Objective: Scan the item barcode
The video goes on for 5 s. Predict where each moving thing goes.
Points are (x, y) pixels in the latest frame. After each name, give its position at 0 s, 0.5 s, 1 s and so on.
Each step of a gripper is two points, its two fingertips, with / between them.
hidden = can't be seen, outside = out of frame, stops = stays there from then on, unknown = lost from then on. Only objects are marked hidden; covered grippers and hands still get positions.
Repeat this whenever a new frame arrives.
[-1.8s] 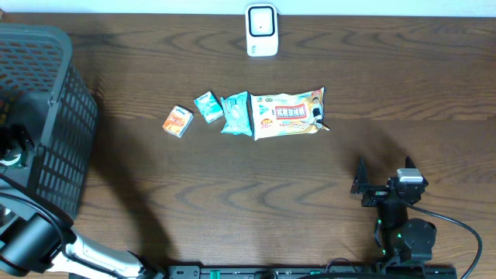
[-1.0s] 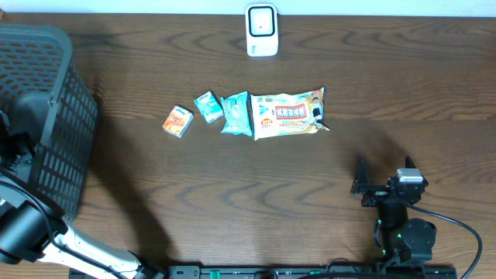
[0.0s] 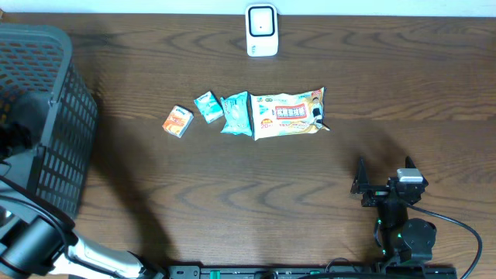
small dark green box with round label: hidden hidden (109, 15) (153, 19) hidden (196, 84) stops
left gripper: (7, 139)/(27, 139) outside (111, 16)/(124, 20) (164, 25)/(174, 33) (199, 56)/(199, 74) (204, 71)/(204, 90) (198, 80)/(198, 103) (182, 125)/(182, 151) (172, 170)/(172, 200) (166, 205)/(163, 242) (166, 202)/(163, 240)
right gripper: (361, 158)/(408, 157) (361, 158)/(408, 157) (361, 158)/(408, 157) (361, 158)/(408, 157) (361, 158)/(408, 157) (361, 158)/(408, 157) (361, 158)/(408, 157) (361, 158)/(408, 157) (361, 158)/(408, 157) (361, 157)/(409, 156) (342, 164)/(370, 151)

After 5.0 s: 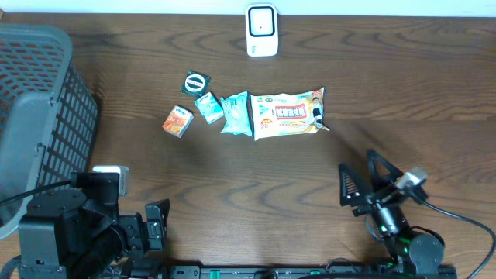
large cream wet wipes pack: (288, 114) (288, 114) (288, 114) (288, 114) (288, 114) (288, 114) (288, 114) (298, 113) stops
right gripper: (342, 164)/(370, 151) (351, 134)/(363, 110) (361, 104)/(356, 69) (323, 84)/(322, 78) (304, 95)/(304, 80) (297, 100)/(296, 85) (302, 106)/(300, 92) (314, 109)/(313, 95) (310, 106)/(309, 92) (290, 111)/(288, 96) (278, 114)/(277, 99)

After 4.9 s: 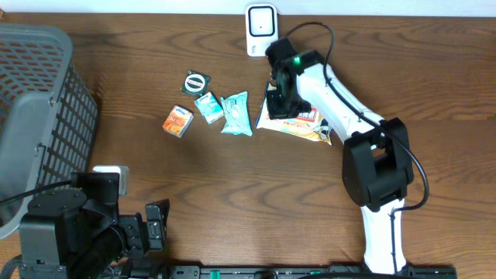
large cream wet wipes pack: (298, 114) (298, 114) (298, 113) (302, 113) (308, 115) (310, 116) (308, 116) (307, 115) (310, 115) (316, 115) (316, 111)
right gripper: (274, 115)/(272, 99) (297, 113)/(296, 97) (321, 111)/(320, 95) (328, 114)/(327, 99) (326, 113)/(325, 98) (318, 99)/(317, 83) (287, 110)/(285, 94) (269, 118)/(266, 102) (306, 109)/(304, 94) (318, 101)/(317, 85) (315, 100)/(314, 84)

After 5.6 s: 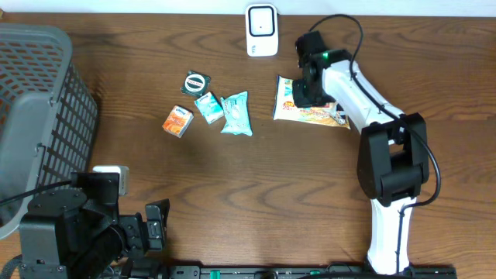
large cream wet wipes pack: (313, 103) (313, 103) (313, 102) (320, 98) (316, 99) (316, 99) (315, 98) (313, 97) (329, 104) (346, 112) (346, 112)
right gripper: (299, 105)/(298, 89) (282, 109)/(280, 94) (267, 115)/(263, 100) (295, 137)/(291, 122) (341, 117)/(341, 99) (340, 120)/(326, 102) (337, 121)/(312, 104) (326, 117)/(307, 101) (331, 115)/(321, 97) (335, 113)/(335, 93) (339, 109)/(340, 88)

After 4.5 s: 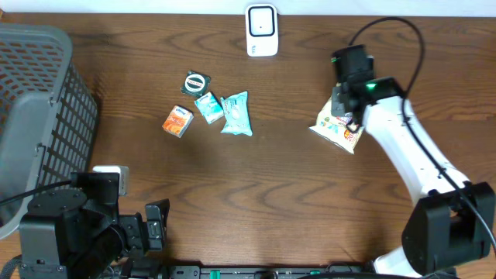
large cream wet wipes pack: (346, 112) (346, 112) (346, 112) (346, 112) (346, 110) (346, 108) (346, 107) (346, 106) (344, 104) (342, 102) (343, 100)
right gripper: (335, 113)/(335, 93) (339, 109)/(340, 88) (356, 140)/(332, 120) (338, 148)/(319, 135) (333, 152)/(325, 146) (367, 146)/(357, 135) (379, 137)/(365, 123) (377, 141)/(363, 126) (367, 140)/(355, 122) (354, 138)/(346, 116) (346, 136)/(343, 124)

